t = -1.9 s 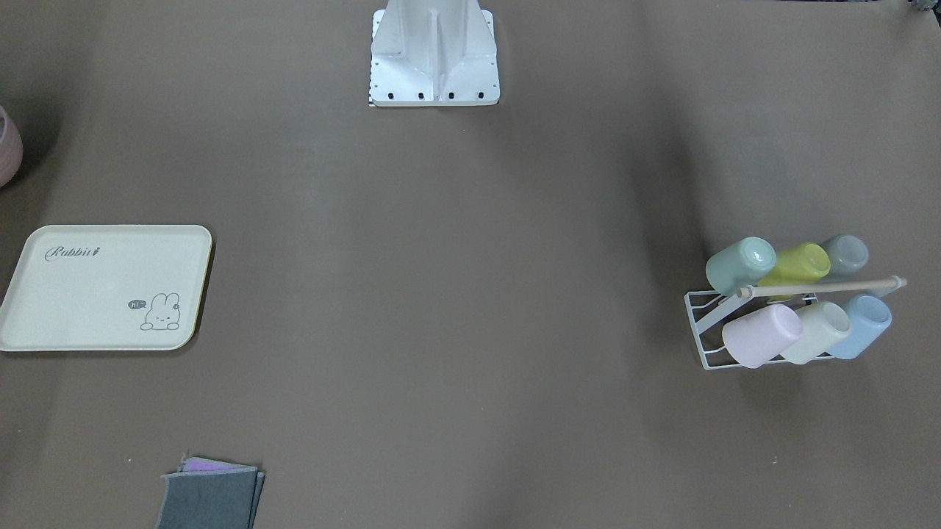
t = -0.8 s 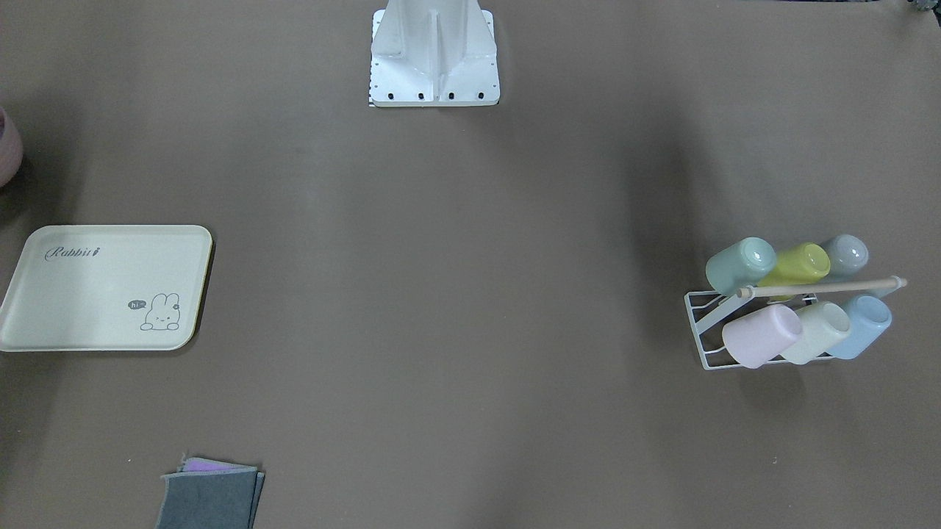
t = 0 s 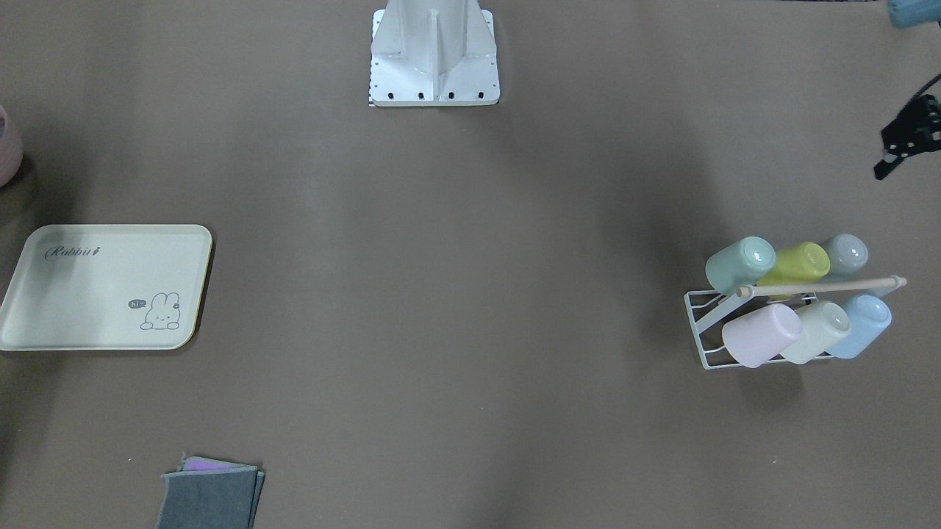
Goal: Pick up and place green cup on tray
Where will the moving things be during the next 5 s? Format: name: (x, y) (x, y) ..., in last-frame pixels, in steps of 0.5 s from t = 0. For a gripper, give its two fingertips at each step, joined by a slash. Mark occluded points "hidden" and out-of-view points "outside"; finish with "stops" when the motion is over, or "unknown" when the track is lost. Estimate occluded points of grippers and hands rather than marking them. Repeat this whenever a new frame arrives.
robot's left gripper: outside/(883, 175) (826, 151)/(751, 133) (690, 146)/(649, 130) (660, 159)/(661, 146) (696, 203)/(721, 189) (711, 227)/(750, 212) (706, 237)/(750, 220) (706, 245)/(749, 229) (717, 253)/(763, 234) (707, 265)/(753, 245) (715, 272)/(762, 250)
robot's right gripper: outside (1, 291)/outside (23, 291)/outside (43, 294)/outside (36, 287)/(1, 287) (31, 281)/outside (25, 279)/(0, 279) (22, 279)/(3, 279) (13, 279)/(10, 279) (12, 280)/(9, 279) outside

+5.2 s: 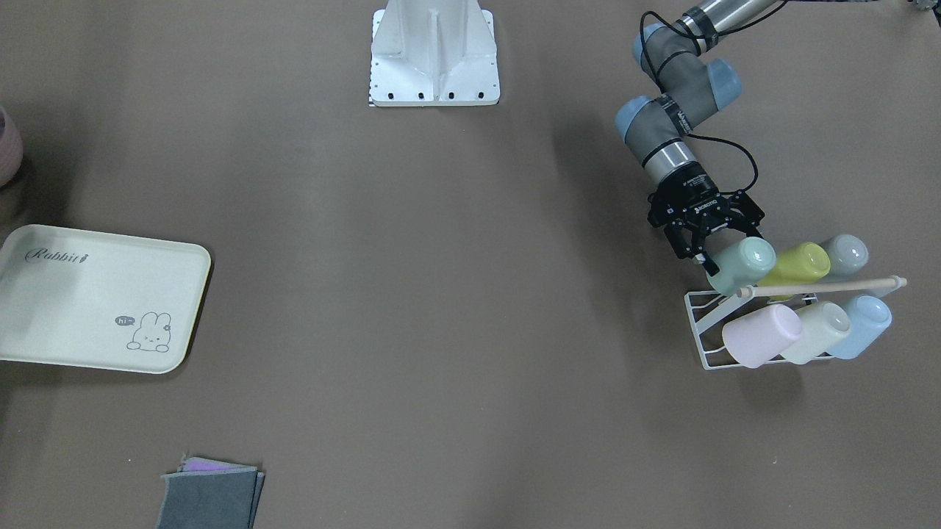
green cup: (740, 264) (739, 266) (739, 268) (739, 267) (742, 261) (750, 247) (769, 216) (761, 204) (713, 216) (649, 214) (580, 207)
white rabbit tray: (94, 298) (106, 299) (118, 300) (149, 300) (238, 295) (324, 283) (404, 259) (461, 240) (485, 225) stops
robot's left gripper: (719, 274)/(765, 252) (722, 280)/(767, 258) (726, 284)/(769, 263) (729, 291)/(762, 274) (727, 287)/(763, 270) (737, 265)/(776, 252) (755, 227)/(797, 219) (751, 208)/(791, 210) (714, 216)/(718, 236) (629, 237)/(601, 231) (539, 221)/(514, 196)
robot's right gripper: outside outside outside (32, 287)/(30, 287) (130, 290)/(128, 290) (223, 275)/(221, 275) (316, 250)/(314, 250) (380, 229)/(378, 229) (404, 214)/(401, 214) (406, 222)/(368, 232) (335, 246)/(289, 265)

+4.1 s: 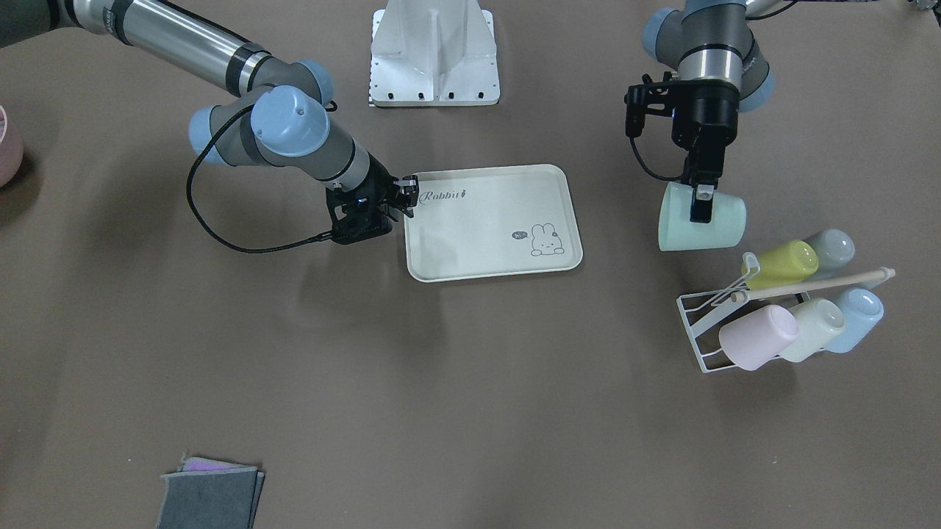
green cup: (701, 219) (633, 212) (564, 205) (495, 199) (487, 212) (480, 216) (473, 214) (467, 211) (467, 211) (469, 208) (475, 202)
robot's left gripper: (701, 222)/(693, 239) (603, 233)/(575, 221) (526, 222)/(503, 195) (497, 223)/(476, 193) (489, 238)/(468, 208) (479, 237)/(459, 207) (474, 232)/(454, 202) (471, 232)/(452, 202) (469, 231)/(451, 201) (471, 231)/(452, 200) (479, 232)/(453, 191)
robot's right gripper: (405, 215)/(398, 217) (397, 226)/(354, 238) (313, 251)/(267, 273) (182, 271)/(134, 302) (89, 258)/(36, 286) (50, 234)/outside (5, 224)/outside outside outside outside outside

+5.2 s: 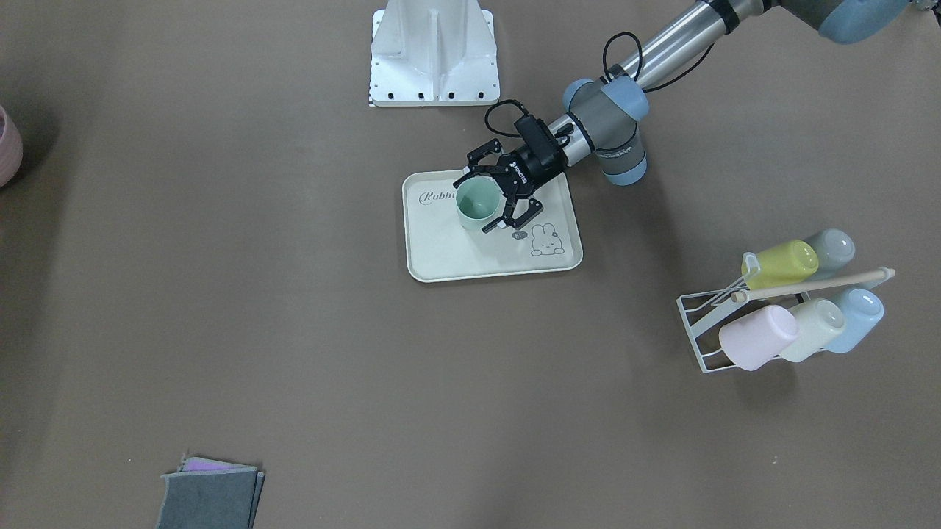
robot's left gripper: (481, 229)/(455, 188) (489, 217)/(463, 175) (489, 224)/(459, 180) (522, 271)/(472, 228) (673, 339)/(602, 303) outside/(889, 351) outside outside outside outside outside

